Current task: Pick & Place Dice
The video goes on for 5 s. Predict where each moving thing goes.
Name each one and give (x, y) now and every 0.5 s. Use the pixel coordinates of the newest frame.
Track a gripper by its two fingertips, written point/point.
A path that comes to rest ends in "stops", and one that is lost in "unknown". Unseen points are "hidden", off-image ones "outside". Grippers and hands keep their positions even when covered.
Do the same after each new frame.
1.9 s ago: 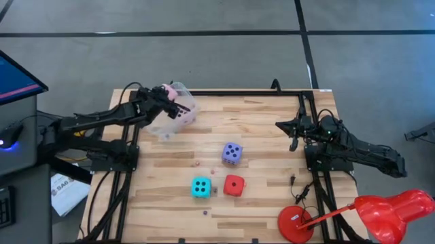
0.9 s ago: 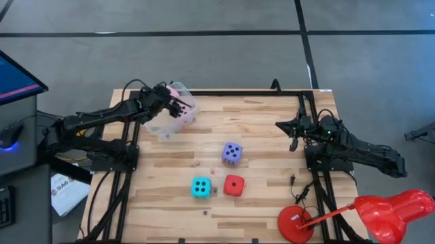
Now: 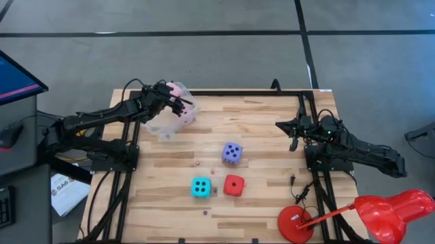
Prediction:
large pink die: (173, 92) (171, 90) (169, 89) (169, 91) (169, 95) (169, 100) (169, 102) stops
robot's left gripper: (163, 88)/(179, 96) (159, 86)/(175, 93) (158, 86)/(175, 93) (158, 86)/(175, 93) (165, 95)/(179, 107) (159, 97)/(172, 109) (159, 97)/(172, 109) (157, 95)/(170, 107) (159, 93)/(172, 105) stops
robot's right gripper: (276, 124)/(276, 124) (276, 124)/(276, 124) (276, 124)/(276, 124) (276, 124)/(276, 124) (276, 124)/(276, 124) (276, 124)/(276, 124) (276, 123)/(276, 123) (275, 116)/(275, 116) (262, 110)/(262, 110) (239, 107)/(239, 107) (216, 102)/(216, 102)

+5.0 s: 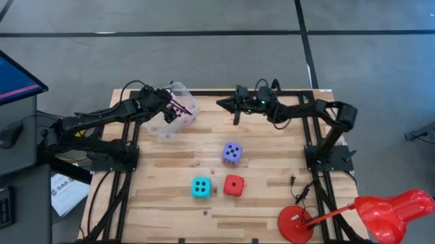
large pink die: (171, 103) (174, 103) (179, 103) (186, 104) (187, 104) (187, 104) (187, 106) stops
robot's left gripper: (160, 92)/(173, 105) (171, 93)/(182, 107) (183, 100)/(191, 115) (185, 98)/(193, 113) (184, 95)/(192, 111) (184, 95)/(192, 110) (181, 93)/(190, 109) (173, 90)/(183, 106) (171, 94)/(181, 109) stops
robot's right gripper: (216, 102)/(216, 102) (202, 101)/(202, 101) (203, 100)/(203, 100) (202, 99)/(202, 99) (198, 99)/(198, 99) (186, 102)/(186, 102) (183, 105)/(183, 105) (188, 96)/(188, 96) (188, 104)/(188, 104) (193, 100)/(193, 100) (215, 96)/(215, 96)

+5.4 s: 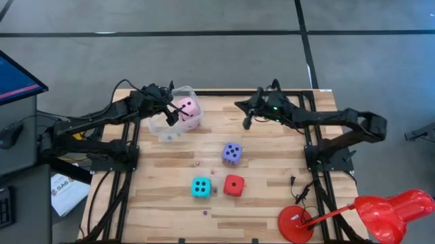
robot's left gripper: (172, 92)/(182, 107) (174, 87)/(186, 101) (175, 87)/(186, 101) (176, 84)/(188, 98) (176, 84)/(188, 97) (176, 83)/(188, 97) (198, 94)/(205, 109) (219, 107)/(222, 124) (232, 118)/(232, 136) (241, 130)/(237, 148) (241, 138)/(235, 155)
robot's right gripper: (235, 103)/(235, 103) (256, 108)/(256, 108) (269, 112)/(269, 112) (276, 112)/(276, 112) stops

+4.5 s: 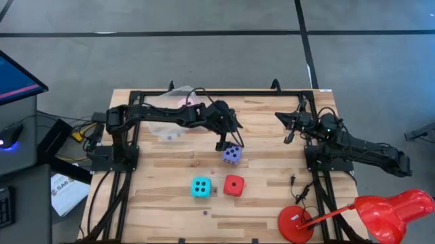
robot's left gripper: (242, 129)/(238, 146) (241, 138)/(236, 155) (238, 141)/(234, 158) (236, 143)/(232, 159) (237, 135)/(234, 152) (235, 139)/(232, 156) (234, 140)/(231, 157) (235, 140)/(232, 157) (235, 140)/(232, 157) stops

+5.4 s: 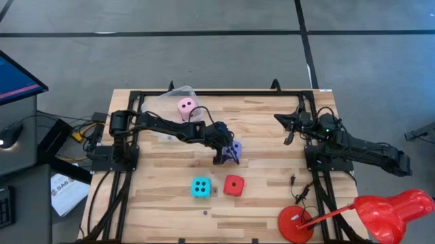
large purple die: (232, 151) (230, 151) (231, 150) (231, 150) (231, 150) (232, 150) (232, 150) (216, 126) (200, 102) (180, 96) (163, 93)
robot's left gripper: (232, 143)/(231, 159) (229, 145)/(227, 161) (232, 144)/(231, 160) (232, 144)/(231, 160) (232, 144)/(232, 160) (233, 144)/(233, 160) (233, 144)/(233, 159) (229, 124)/(232, 141) (195, 93)/(206, 108) (164, 81)/(181, 91) (154, 88)/(171, 95)

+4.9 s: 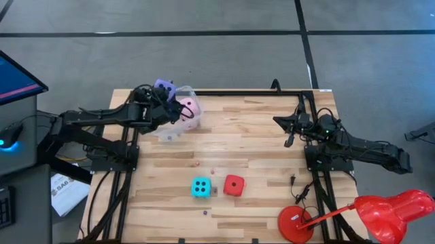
large purple die: (164, 90) (161, 100) (162, 102) (163, 107) (165, 112) (166, 115) stops
robot's left gripper: (155, 86)/(173, 93) (152, 95)/(168, 100) (152, 98)/(170, 103) (155, 102)/(172, 107) (157, 102)/(173, 108) (171, 102)/(185, 113) (194, 113)/(202, 130) (212, 126)/(215, 144) (223, 134)/(222, 153) (224, 138)/(223, 157) (220, 152)/(219, 173)

